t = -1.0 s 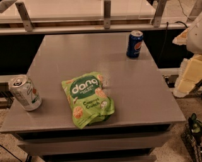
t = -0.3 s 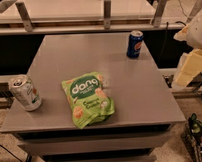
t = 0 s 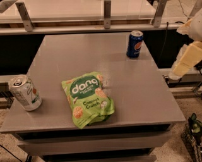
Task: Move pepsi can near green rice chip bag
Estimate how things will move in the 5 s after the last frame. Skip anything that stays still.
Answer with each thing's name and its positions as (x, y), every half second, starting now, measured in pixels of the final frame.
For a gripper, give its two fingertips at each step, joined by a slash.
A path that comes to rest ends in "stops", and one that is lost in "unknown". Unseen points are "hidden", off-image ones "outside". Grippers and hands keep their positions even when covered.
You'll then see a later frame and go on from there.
blue pepsi can: (134, 45) (134, 45) (134, 45) (134, 45) (134, 45) (134, 45) (134, 45) (134, 45) (134, 45) (133, 44) (129, 48)
robot gripper: (173, 77)/(178, 30) (162, 64)/(175, 24) (154, 57)/(171, 22) (147, 54)/(166, 21) (141, 52)/(160, 22) (136, 52)/(154, 24) (133, 53)/(149, 26) (131, 51)/(145, 29) (130, 47)/(139, 33) (129, 45)/(135, 35) (127, 49)/(131, 39)

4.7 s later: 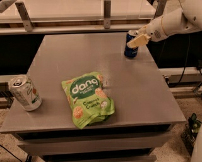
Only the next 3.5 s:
blue pepsi can: (132, 44) (128, 50) (125, 56) (120, 62) (116, 69) (114, 70) (112, 71) (110, 72)
robot gripper: (129, 45)/(133, 35) (126, 51)/(129, 40) (123, 58)/(125, 45) (120, 64)/(121, 50) (115, 72)/(115, 55) (113, 73)/(113, 56) (111, 74)/(111, 57) (110, 75)/(110, 57)

